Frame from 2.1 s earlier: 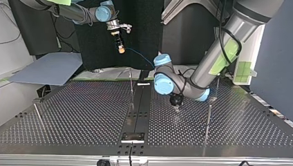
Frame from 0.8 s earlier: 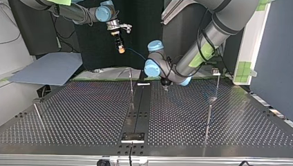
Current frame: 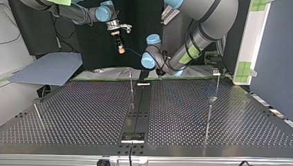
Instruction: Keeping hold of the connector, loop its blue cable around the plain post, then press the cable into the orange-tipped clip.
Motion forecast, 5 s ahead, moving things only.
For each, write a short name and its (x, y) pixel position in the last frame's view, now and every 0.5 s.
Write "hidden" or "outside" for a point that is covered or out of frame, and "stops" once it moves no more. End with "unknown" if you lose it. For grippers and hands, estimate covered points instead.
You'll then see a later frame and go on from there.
blue cable with connector: (170, 85) (170, 85) (170, 85) (169, 88) (168, 89) (168, 89) (168, 90) (168, 90) (167, 91) stops
robot's left gripper: (163, 77) (159, 73) (154, 68) (148, 68) (146, 69) (147, 71) (146, 71) (144, 73) (146, 75) (142, 74) (144, 76)
robot's right gripper: (122, 50) (122, 50) (122, 50) (122, 51) (122, 52) (122, 52) (121, 52) (120, 55) (117, 60) (112, 61) (110, 63)

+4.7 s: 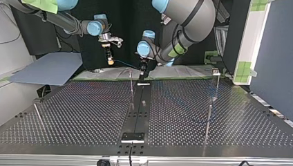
robot's left gripper: (142, 74) (145, 78) (143, 83) (143, 86) (144, 87) (144, 87) (144, 87) (142, 86) (146, 82) (143, 80) (148, 72)
robot's right gripper: (111, 62) (109, 63) (107, 66) (106, 72) (105, 77) (105, 78) stops

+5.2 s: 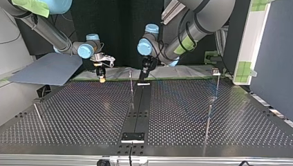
robot's left gripper: (146, 70) (135, 65) (135, 65) (135, 64) (135, 64) (143, 62) (145, 62) (148, 62) (149, 63) (147, 70) (148, 77)
robot's right gripper: (103, 79) (103, 79) (103, 79) (103, 79) (103, 78) (108, 69) (111, 64) (113, 62) (114, 64) (119, 63) (117, 64)

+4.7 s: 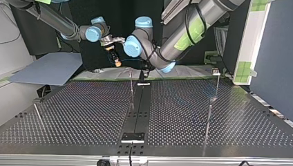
robot's left gripper: (148, 73) (146, 77) (147, 82) (150, 83) (151, 75) (153, 70) (152, 71) (149, 79) (151, 75) (151, 72) (152, 70)

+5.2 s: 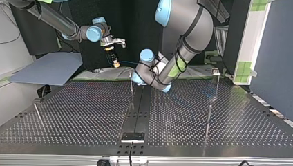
blue cable with connector: (169, 87) (172, 85) (174, 83) (175, 82) (178, 79) (180, 78) (180, 78) (178, 78) (177, 79) stops
robot's left gripper: (153, 71) (155, 66) (157, 66) (157, 68) (158, 72) (158, 75) (155, 75) (155, 72) (154, 71) (151, 68) (150, 70)
robot's right gripper: (117, 64) (117, 64) (117, 64) (117, 64) (117, 64) (115, 65) (110, 66) (109, 66) (109, 66) (106, 66) (105, 67)

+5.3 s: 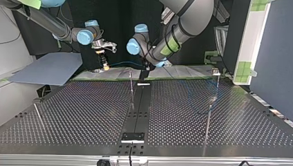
robot's left gripper: (148, 70) (143, 71) (142, 73) (143, 72) (144, 72) (144, 72) (145, 72) (145, 74) (144, 75) stops

